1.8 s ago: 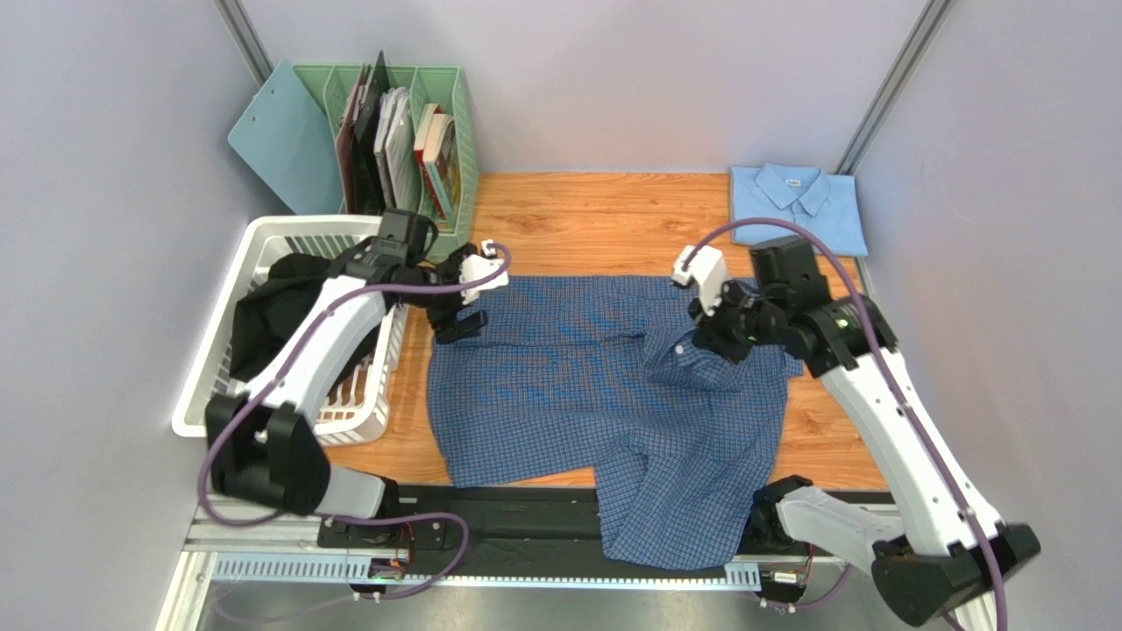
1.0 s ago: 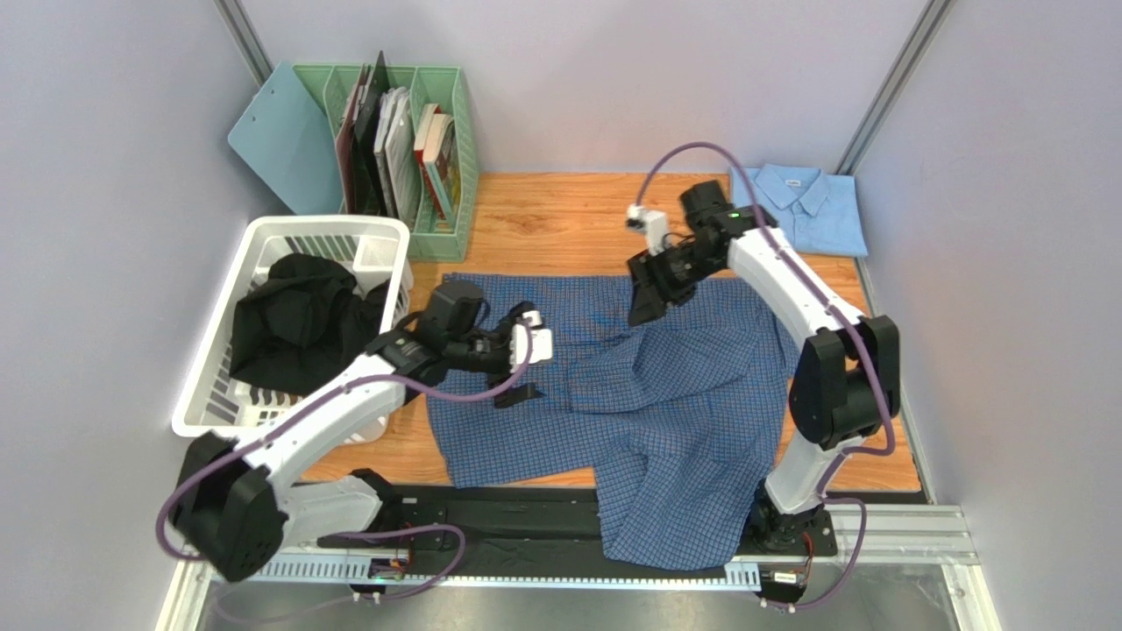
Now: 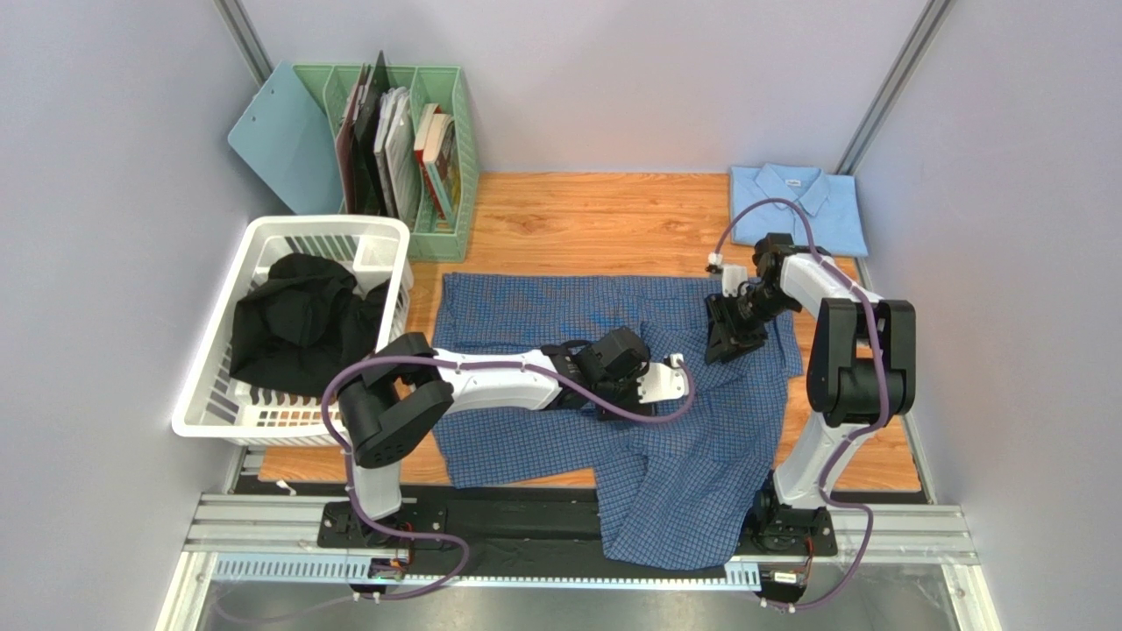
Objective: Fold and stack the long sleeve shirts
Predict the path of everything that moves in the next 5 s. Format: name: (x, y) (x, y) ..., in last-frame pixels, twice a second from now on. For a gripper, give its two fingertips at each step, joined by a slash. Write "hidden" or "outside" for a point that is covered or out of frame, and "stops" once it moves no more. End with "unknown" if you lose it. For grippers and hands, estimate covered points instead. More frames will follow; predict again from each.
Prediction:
blue checked long sleeve shirt: (621, 396) (621, 396) (621, 396) (621, 396) (621, 396) (621, 396) (621, 396) (621, 396) (623, 373) stops
robot's left gripper: (623, 373)/(626, 406) (622, 382)/(622, 382) (614, 386)/(614, 386) (563, 300)/(563, 300) (539, 314)/(539, 314) (516, 299)/(516, 299) (480, 304)/(492, 311) (475, 352)/(483, 357) (480, 296)/(484, 298) (476, 323)/(484, 330) (480, 320)/(484, 324)
robot's right gripper: (707, 362)/(721, 360) (714, 381)/(719, 380) (725, 380)/(725, 380) (722, 380)/(728, 380) (726, 346)/(743, 342) (726, 332)/(743, 331) (735, 322)/(750, 320) (728, 358)/(741, 356) (727, 315)/(743, 312) (738, 357)/(758, 347) (746, 377)/(764, 371)

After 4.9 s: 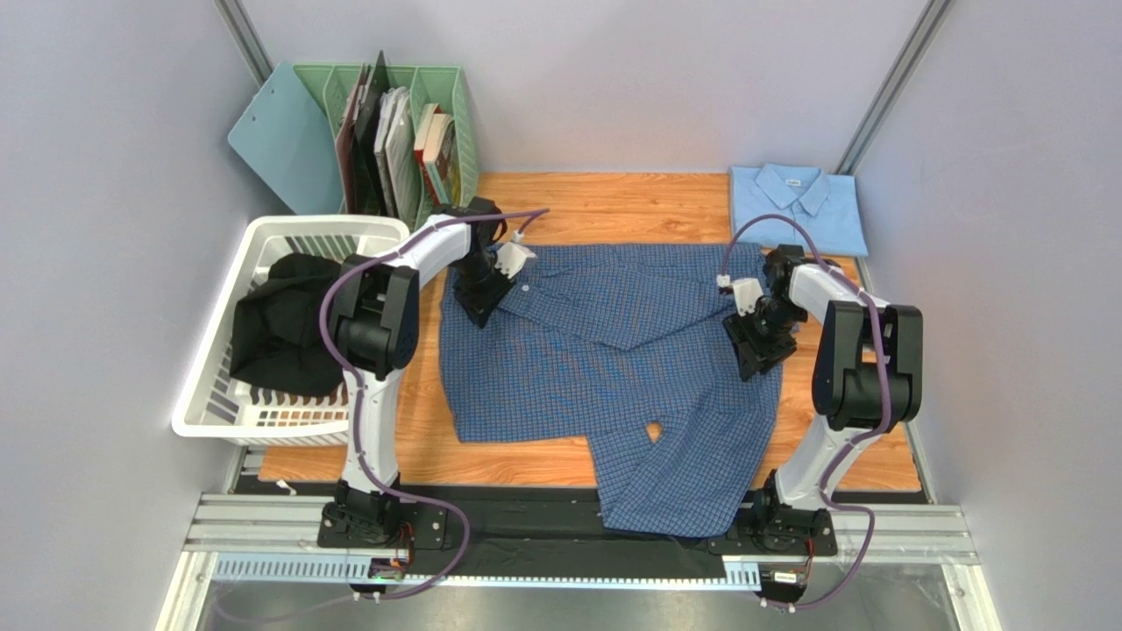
robot's left gripper: (479, 323)/(483, 327) (477, 323)/(490, 339) (475, 356)/(488, 373) (469, 366)/(482, 383) (460, 360)/(472, 378) (454, 389)/(460, 414) (456, 383)/(462, 408) (448, 401)/(451, 422) (457, 423)/(454, 447) (470, 425)/(468, 445) (459, 440)/(459, 440)
robot's right gripper: (745, 378)/(762, 371) (762, 420)/(778, 394) (755, 472)/(756, 444) (750, 476)/(748, 456) (744, 448)/(744, 448) (749, 458)/(746, 431) (748, 460)/(743, 449) (742, 445)/(742, 445) stops

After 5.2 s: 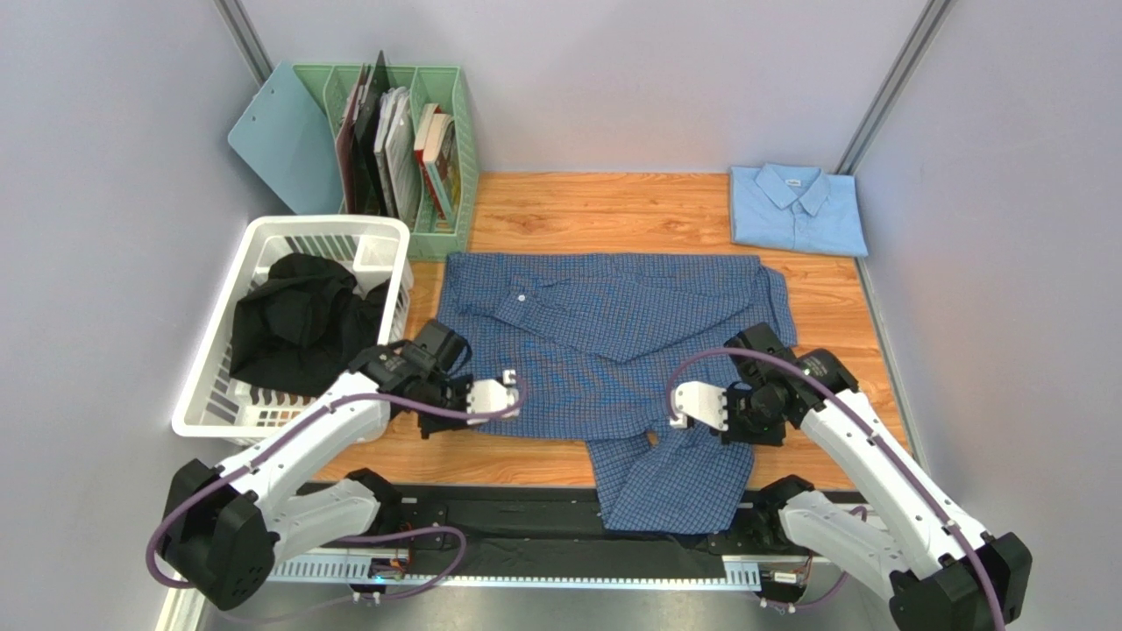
blue checked long sleeve shirt: (621, 368) (628, 332) (624, 324) (624, 323) (624, 323) (624, 323) (624, 325) (622, 331) (622, 331) (619, 330) (614, 323)
robot's left gripper: (455, 426)/(455, 426) (463, 321)/(463, 321) (463, 294)/(463, 294) (461, 292)/(461, 292) (447, 295)/(454, 305) (458, 319)/(468, 333) (454, 346)/(454, 346) (448, 350)/(454, 361) (473, 307)/(486, 343) (474, 326)/(485, 365) (475, 320)/(487, 360)
robot's right gripper: (750, 436)/(750, 436) (741, 316)/(741, 316) (735, 275)/(735, 275) (728, 264)/(728, 264) (736, 279)/(747, 257) (757, 335)/(771, 329) (770, 360)/(773, 358) (771, 357)/(788, 351) (701, 423)/(706, 399) (691, 427)/(691, 425) (647, 318)/(646, 313)

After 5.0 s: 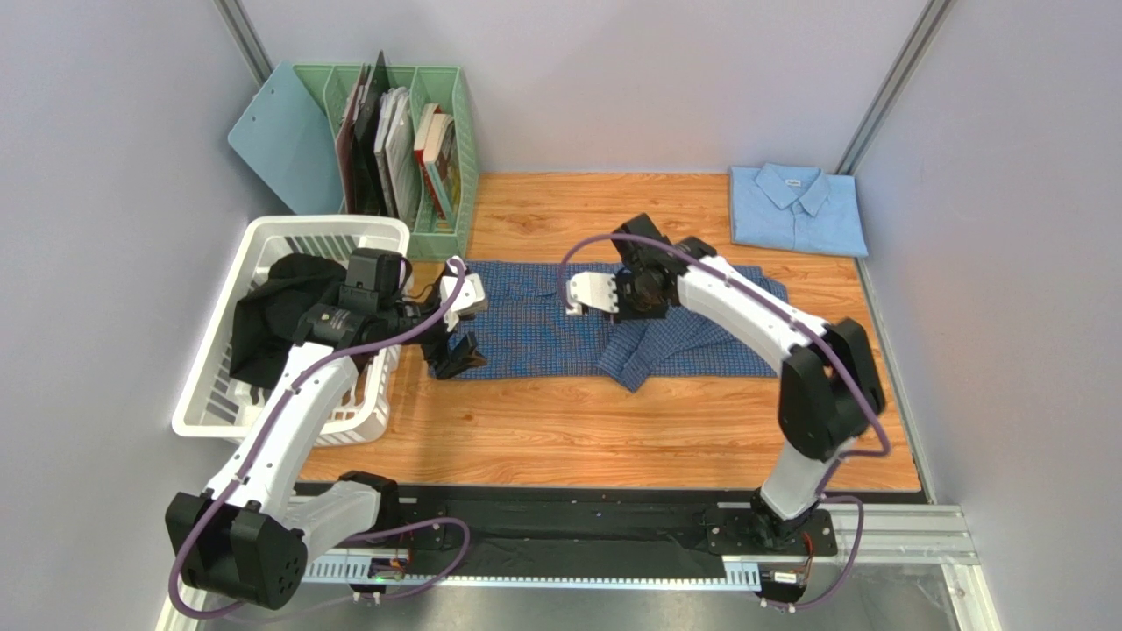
robot's left gripper: (475, 319)/(488, 361) (484, 299)/(499, 345) (520, 327)/(528, 371) (516, 323)/(527, 368) (522, 327)/(532, 370) (600, 340)/(594, 387) (632, 358)/(619, 398) (637, 358)/(634, 371) (639, 357)/(639, 357) (630, 324)/(630, 324) (631, 329)/(631, 329)
robot's right gripper: (643, 313)/(643, 307) (661, 291)/(672, 278) (658, 374)/(675, 375) (650, 355)/(665, 361) (651, 350)/(652, 350) (658, 338)/(658, 338) (656, 338)/(656, 338) (655, 338)/(655, 338) (654, 337)/(655, 338) (676, 327)/(692, 332) (656, 335)/(670, 308)

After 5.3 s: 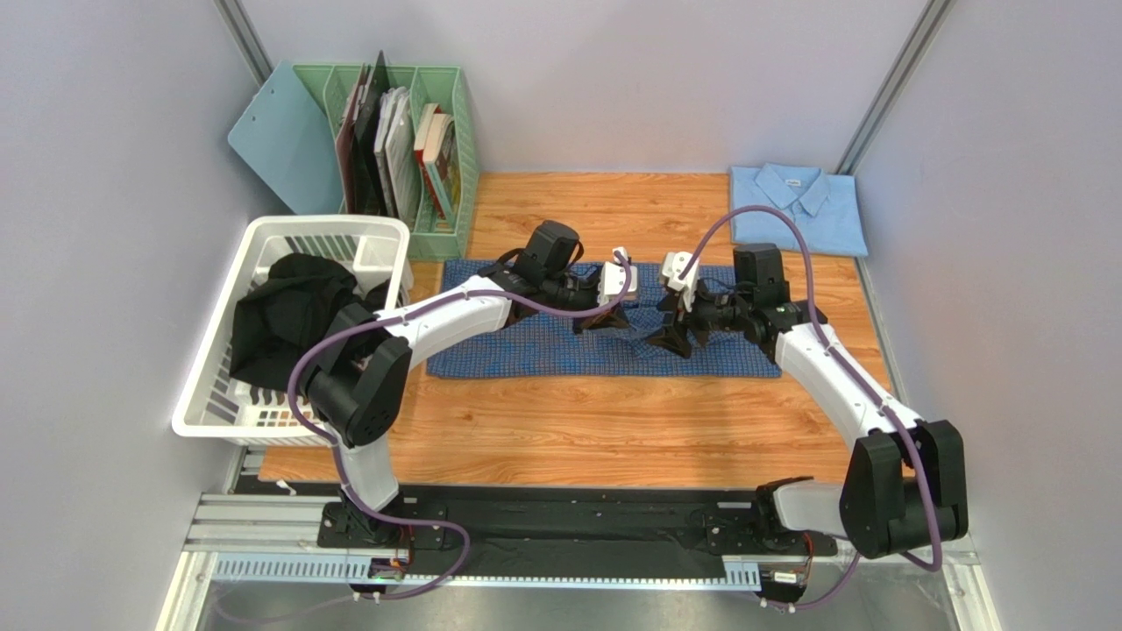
robot's left gripper: (630, 327)/(630, 327) (629, 324)/(629, 324) (618, 290)/(621, 332) (634, 286)/(634, 286) (636, 172)/(636, 172) (639, 123)/(639, 123) (631, 215)/(631, 215) (583, 256)/(583, 256) (537, 311)/(537, 311) (522, 309)/(515, 321) (493, 266)/(490, 281)
robot's right gripper: (646, 340)/(655, 310) (638, 329)/(639, 323) (638, 320)/(638, 320) (640, 302)/(646, 286) (734, 240)/(761, 226) (721, 305)/(731, 303) (718, 312)/(726, 312) (729, 338)/(730, 338) (737, 347)/(737, 347) (738, 353)/(738, 353) (733, 326)/(736, 326)

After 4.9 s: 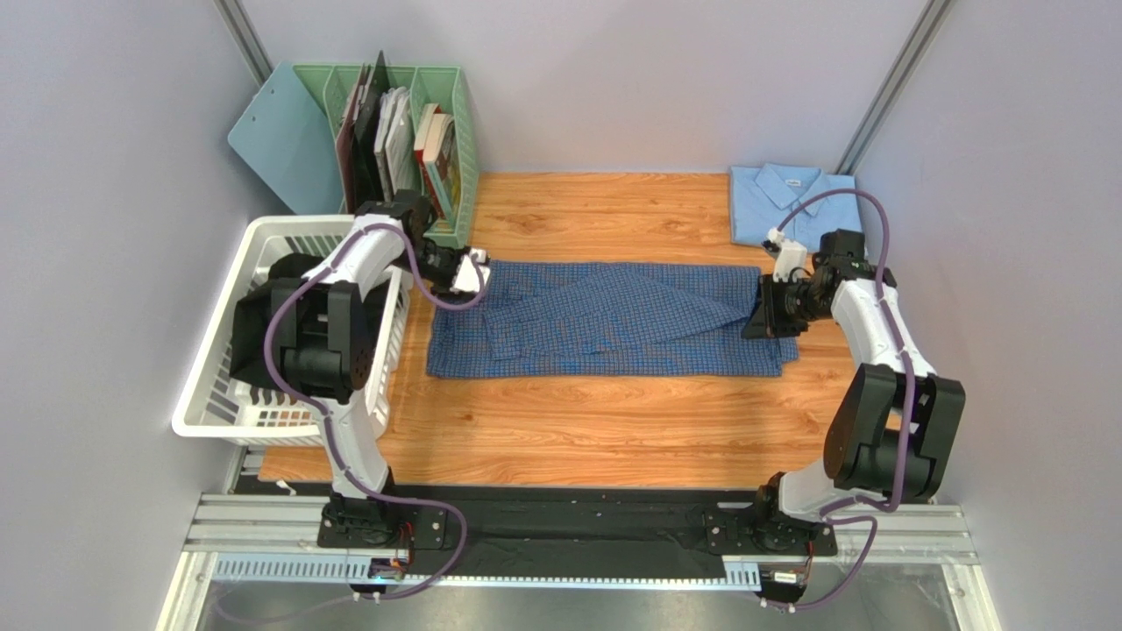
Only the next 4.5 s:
blue checked long sleeve shirt: (612, 321) (612, 321) (599, 350) (577, 361) (554, 355) (554, 354) (574, 352) (587, 344) (589, 326) (593, 317)
robot's left gripper: (491, 285)/(485, 302) (509, 261)/(511, 279) (484, 313)/(486, 325) (473, 382)/(478, 398) (472, 324)/(490, 364) (489, 376)/(496, 394) (534, 398)/(540, 409) (538, 361)/(549, 376) (516, 348)/(532, 359) (532, 335)/(541, 340)
robot's right gripper: (741, 336)/(744, 335) (720, 331)/(722, 331) (723, 331)/(725, 331) (674, 289)/(676, 288) (621, 245)/(626, 241) (641, 263)/(646, 261) (655, 285)/(660, 284) (637, 320)/(641, 319) (626, 290)/(630, 289) (634, 283)/(641, 282)

